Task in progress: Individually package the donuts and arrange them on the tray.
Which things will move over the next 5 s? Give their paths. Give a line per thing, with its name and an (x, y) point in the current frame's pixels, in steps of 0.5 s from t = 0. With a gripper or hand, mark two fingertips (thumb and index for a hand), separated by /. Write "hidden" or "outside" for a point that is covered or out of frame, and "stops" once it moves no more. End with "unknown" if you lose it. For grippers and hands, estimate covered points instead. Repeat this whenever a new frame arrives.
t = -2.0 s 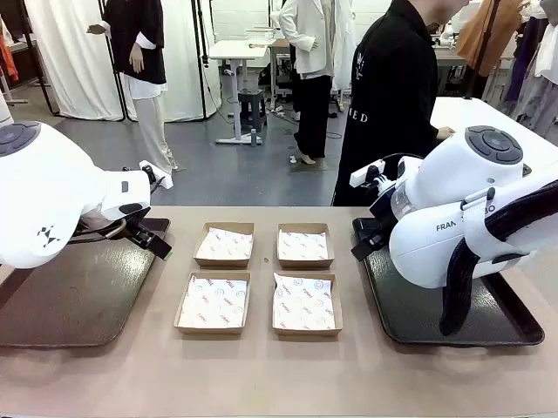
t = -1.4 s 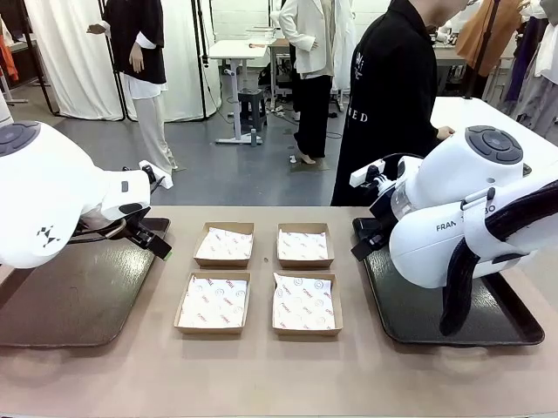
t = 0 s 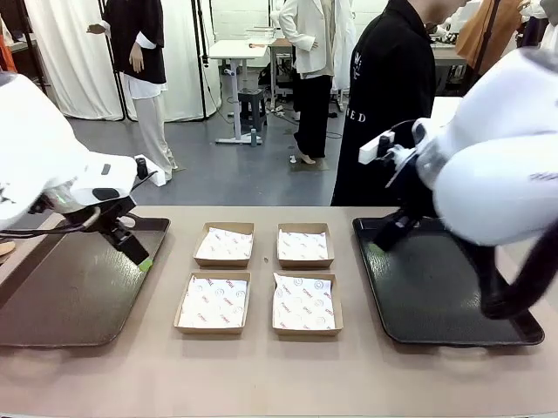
small black serving tray: hidden (450, 141) (448, 142) (419, 143) (369, 144) (299, 146) (266, 149) (263, 160) (259, 169) (251, 176) (253, 176)
purple sprinkled donut: hidden hidden hidden (409, 130) (372, 131) (314, 134) (285, 136) (285, 144) (282, 152) (272, 158) (273, 158)
chocolate sprinkled donut: hidden hidden hidden (391, 136) (340, 132) (278, 132) (248, 133) (243, 142) (238, 150) (227, 158) (228, 159)
yellow frosted donut: hidden hidden hidden (420, 146) (352, 144) (277, 146) (241, 148) (235, 159) (229, 170) (221, 179) (222, 179)
red frosted donut: hidden (468, 134) (469, 135) (439, 138) (388, 143) (318, 149) (284, 152) (283, 162) (281, 172) (275, 179) (276, 178)
hand on the left: outside outside (448, 153)/(443, 162) (389, 147)/(381, 153) (321, 138)/(314, 142) (251, 136)/(244, 140) (216, 139)/(208, 142) (208, 148)/(200, 152) (198, 158)/(190, 162) (187, 167)/(179, 172) (187, 169)/(180, 173)
hand on the right: outside (434, 119)/(437, 123) (444, 122)/(452, 123) (434, 127)/(443, 129) (407, 136)/(415, 139) (348, 145)/(356, 149) (319, 147)/(328, 152) (323, 156)/(332, 162) (324, 164)/(333, 170) (316, 169)/(324, 174) (317, 167)/(325, 172)
robot's left gripper: (146, 265)/(122, 241) (128, 271)/(104, 246) (135, 260)/(112, 248) (73, 212)/(81, 237) (29, 213)/(43, 250) (11, 217)/(23, 254) stops
robot's right gripper: (399, 224)/(373, 249) (457, 230)/(433, 260) (452, 237)/(427, 252) (496, 244)/(498, 217) (541, 288)/(551, 253) (554, 289)/outside stops

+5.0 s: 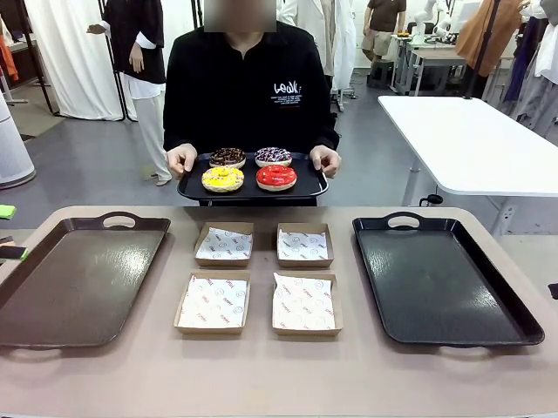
small black serving tray: (253, 176) (257, 170) (262, 166) (267, 163) (269, 161) (269, 160) (266, 157) stops
purple sprinkled donut: (273, 158) (277, 154) (282, 151) (286, 148) (288, 146) (288, 145) (285, 144) stops
chocolate sprinkled donut: (228, 159) (234, 154) (239, 151) (244, 148) (247, 146) (247, 145) (245, 143) stops
yellow frosted donut: (222, 179) (228, 172) (234, 169) (239, 166) (242, 164) (242, 162) (240, 158) stops
red frosted donut: (276, 178) (280, 172) (284, 169) (288, 166) (290, 164) (290, 162) (287, 160) (285, 159) stops
hand on the left: (187, 169)/(180, 173) (195, 162)/(187, 165) (202, 160)/(194, 164) (209, 157)/(201, 162) (212, 155)/(205, 160) (212, 154)/(205, 159) (210, 152)/(203, 156) stops
hand on the right: (317, 167)/(325, 172) (320, 163)/(329, 168) (322, 161)/(331, 166) (323, 160)/(333, 164) (325, 159)/(334, 163) (327, 159)/(335, 162) (323, 157)/(332, 161) (320, 156)/(329, 160) stops
robot's right gripper: (552, 292)/outside (535, 270)/(538, 239) (457, 179)/(433, 152) (434, 179)/(398, 169) (422, 184)/(385, 177) (424, 184)/(387, 178) (376, 208)/(338, 207) (354, 219)/(318, 216) (349, 234)/(314, 233) (348, 231)/(313, 230) (343, 236)/(308, 235)

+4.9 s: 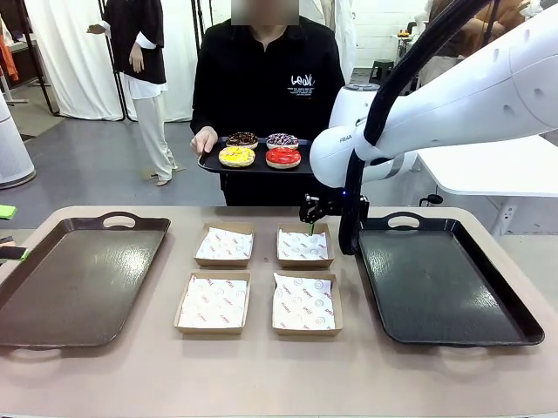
small black serving tray: (262, 156) (262, 156) (262, 155) (264, 156) (264, 156) (263, 156) (264, 159) (263, 161) (265, 163) (267, 164) (270, 165)
purple sprinkled donut: (282, 142) (282, 141) (281, 141) (284, 141) (284, 141) (283, 141) (284, 144) (284, 145) (285, 146) (286, 130) (308, 165)
chocolate sprinkled donut: (242, 141) (242, 141) (242, 140) (244, 140) (245, 140) (243, 141) (244, 144) (243, 146) (244, 149) (247, 149) (249, 151)
yellow frosted donut: (236, 157) (236, 157) (235, 156) (239, 156) (239, 157) (237, 158) (238, 162) (238, 163) (240, 167) (243, 168) (247, 169)
red frosted donut: (282, 158) (282, 158) (282, 157) (285, 158) (285, 159) (283, 159) (284, 162) (284, 163) (286, 165) stops
paper-lined cardboard box: (304, 246) (304, 246) (304, 246) (304, 246) (303, 243) (304, 222) (313, 183) stops
hand on the left: (207, 151)/(200, 154) (207, 151)/(200, 154) (207, 150)/(200, 153) (209, 150)/(202, 154) (209, 150)/(202, 154) (208, 151)/(201, 154) (206, 152)/(200, 160) (267, 140)/(275, 138) (280, 146)/(299, 144) (281, 134)/(302, 125) (300, 166)/(320, 163)
robot's right gripper: (345, 234)/(310, 233) (342, 240)/(308, 239) (329, 243)/(320, 243) (328, 245)/(322, 245) (326, 245)/(325, 245) (330, 216)/(330, 216) (340, 176)/(339, 176) stops

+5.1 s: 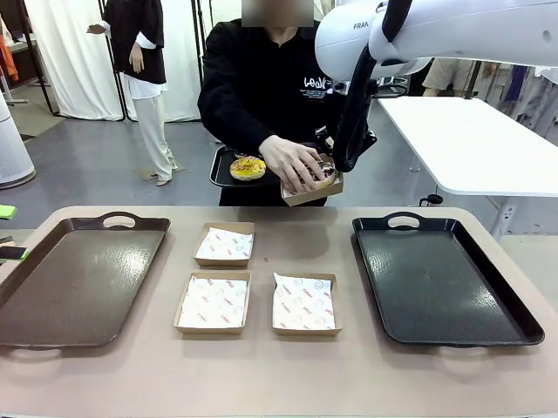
small black serving tray: (271, 165) (264, 169) (257, 171) (255, 171) (260, 170) (271, 167) (277, 163) (278, 160) stops
purple sprinkled donut: (314, 175) (310, 178) (345, 174) (399, 177) (419, 198) (420, 206) (420, 210) (420, 210) (420, 211) (421, 217) (418, 226)
chocolate sprinkled donut: (249, 152) (244, 155) (235, 156) (231, 157) (236, 156) (246, 153) (251, 150) (253, 146) stops
yellow frosted donut: (248, 169) (240, 174) (230, 174) (227, 174) (233, 172) (244, 168) (250, 164) (253, 161) stops
red frosted donut: (290, 166) (285, 171) (278, 172) (276, 172) (281, 171) (291, 166) (296, 163) (298, 160) stops
paper-lined cardboard box: (311, 180) (312, 181) (351, 175) (407, 177) (427, 197) (429, 205) (429, 208) (429, 208) (429, 209) (429, 216) (426, 224)
hand on the left: (305, 175)/(324, 174) (230, 166)/(233, 174) (196, 164)/(191, 172) (194, 166)/(187, 171) (199, 166)/(193, 171) (211, 162)/(205, 166) (217, 158)/(212, 163) (220, 154)/(214, 161) stops
hand on the right: (327, 157)/(335, 162) (321, 159)/(329, 164) (315, 163)/(323, 168) (314, 165)/(322, 169) (319, 164)/(327, 167) (329, 161)/(336, 164) (334, 158)/(340, 162) (335, 155)/(341, 159) stops
robot's left gripper: (12, 217)/(24, 255) (12, 217)/(24, 255) (31, 209)/(33, 243) (111, 184)/(90, 213) (164, 195)/(130, 210) (178, 212)/(141, 215) (200, 228)/(163, 228) (214, 235)/(179, 235) (210, 234)/(175, 233) (209, 234)/(174, 233) (212, 230)/(177, 233)
robot's right gripper: (338, 173)/(338, 173) (338, 173)/(338, 173) (365, 169)/(364, 169) (443, 167)/(443, 167) (452, 193)/(451, 193) (452, 202)/(452, 202) (452, 202)/(452, 202) (452, 202)/(452, 202) (452, 202)/(452, 202) (453, 204)/(452, 204) (450, 221)/(450, 221)

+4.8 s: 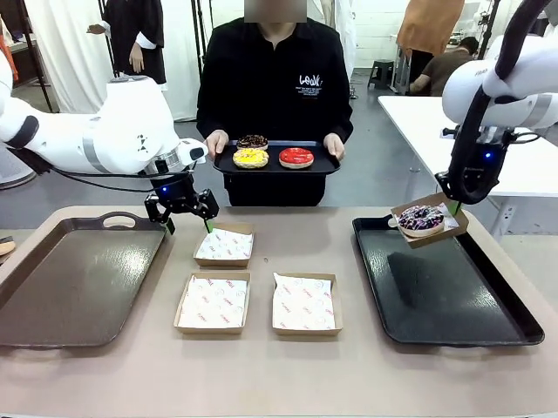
purple sprinkled donut: (421, 221) (414, 233) (410, 236) stops
paper-lined cardboard box: (429, 219) (422, 232) (418, 236) stops
paper-lined cardboard box: (225, 245) (225, 245) (225, 245) (225, 245) (225, 245) (225, 245) (225, 245) (223, 245) (222, 245) (221, 241) (222, 216)
hand on the left: (219, 152)/(213, 158) (218, 151)/(212, 156) (216, 150)/(210, 155) (216, 149)/(210, 155) (215, 149)/(209, 154) (215, 149)/(209, 154) (215, 149)/(209, 154) (216, 148)/(209, 154) (216, 147)/(209, 153) (219, 142)/(211, 149) (232, 144)/(250, 136)
robot's left gripper: (209, 230)/(174, 232) (216, 233)/(181, 236) (215, 236)/(180, 239) (214, 239)/(179, 242) (215, 237)/(180, 235) (212, 237)/(186, 236) (204, 238)/(196, 237) (203, 239)/(197, 238) (200, 237)/(200, 237) (197, 228)/(197, 228) (196, 200)/(195, 200)
robot's right gripper: (452, 214)/(452, 214) (445, 227)/(445, 227) (441, 232)/(440, 232) (436, 233)/(436, 233) (438, 233)/(437, 233) (441, 233)/(434, 232) (448, 233)/(427, 230) (455, 231)/(421, 227) (456, 230)/(420, 225) (478, 221)/(445, 207) (548, 214)/(534, 182)

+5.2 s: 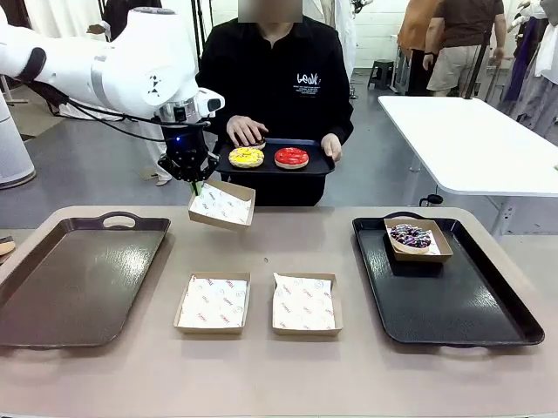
small black serving tray: (273, 158) (272, 159) (272, 159) (272, 159) (272, 161) (270, 164) (262, 166) (262, 166) (268, 164) (277, 163) (282, 163)
chocolate sprinkled donut: (250, 143) (249, 140) (248, 137) (246, 152) (238, 176) (235, 185) (235, 185) (235, 185) (209, 179) (167, 185) (132, 204)
yellow frosted donut: (246, 158) (246, 160) (246, 160) (246, 160) (247, 163) (245, 166) (235, 167) (235, 168) (242, 166) (251, 164) (256, 163)
red frosted donut: (291, 159) (291, 160) (291, 160) (291, 160) (291, 162) (289, 165) (281, 167) (281, 167) (288, 165) (297, 164) (302, 164)
paper-lined cardboard box: (222, 206) (226, 194) (229, 186) (230, 185) (230, 186) (230, 186) (230, 186) (230, 186) (202, 179) (157, 185) (121, 204)
hand on the left: (237, 145)/(266, 132) (235, 142)/(263, 138) (232, 137)/(263, 134) (231, 140)/(257, 141) (235, 142)/(235, 146) (214, 146)/(209, 153) (206, 153)/(200, 160) (205, 154)/(199, 161) (212, 156)/(205, 160) (221, 158)/(212, 162) (226, 157)/(217, 161)
hand on the right: (329, 154)/(336, 159) (329, 155)/(336, 160) (328, 155)/(335, 160) (328, 155)/(335, 159) (327, 156)/(334, 161) (325, 159)/(332, 162) (317, 162)/(324, 165) (317, 162)/(324, 165) (325, 159)/(332, 163) (334, 159)/(341, 163) (340, 160)/(346, 164)
robot's left gripper: (197, 192)/(196, 192) (200, 184)/(200, 184) (202, 172)/(202, 172) (203, 173)/(203, 173) (203, 173)/(203, 173) (203, 173)/(203, 173) (203, 173)/(203, 173) (203, 173)/(203, 173) (188, 164)/(188, 164) (126, 170)/(126, 170) (86, 195)/(86, 195)
robot's right gripper: outside/(555, 173) outside outside outside outside outside outside outside outside (509, 198)/(484, 174) (439, 233)/(404, 222)

